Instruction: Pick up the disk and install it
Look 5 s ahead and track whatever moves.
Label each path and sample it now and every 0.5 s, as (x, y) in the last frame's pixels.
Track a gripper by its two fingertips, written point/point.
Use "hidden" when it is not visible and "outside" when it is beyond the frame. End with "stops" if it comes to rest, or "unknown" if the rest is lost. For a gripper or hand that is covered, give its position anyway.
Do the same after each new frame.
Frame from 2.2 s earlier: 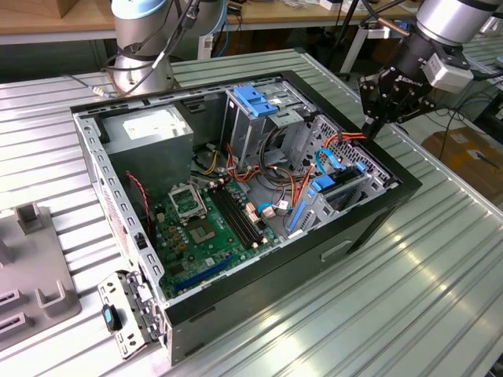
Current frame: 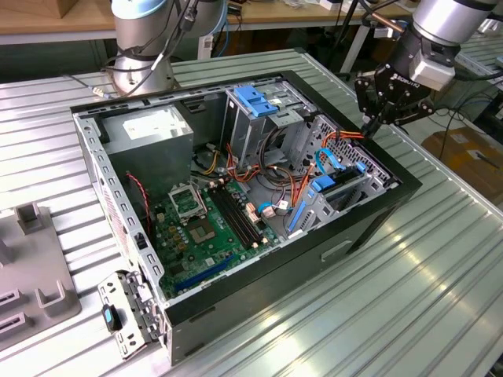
multicoloured power cable with black connector: (343, 136) (340, 137) (336, 138) (336, 138) stops
gripper: (367, 131)/(370, 132) (366, 131)/(370, 132) (361, 133)/(364, 135) (359, 134)/(362, 136) (359, 135)/(363, 136) (359, 135)/(363, 136) (359, 135)/(363, 136) (359, 135)/(362, 136) (355, 136)/(359, 138) stops

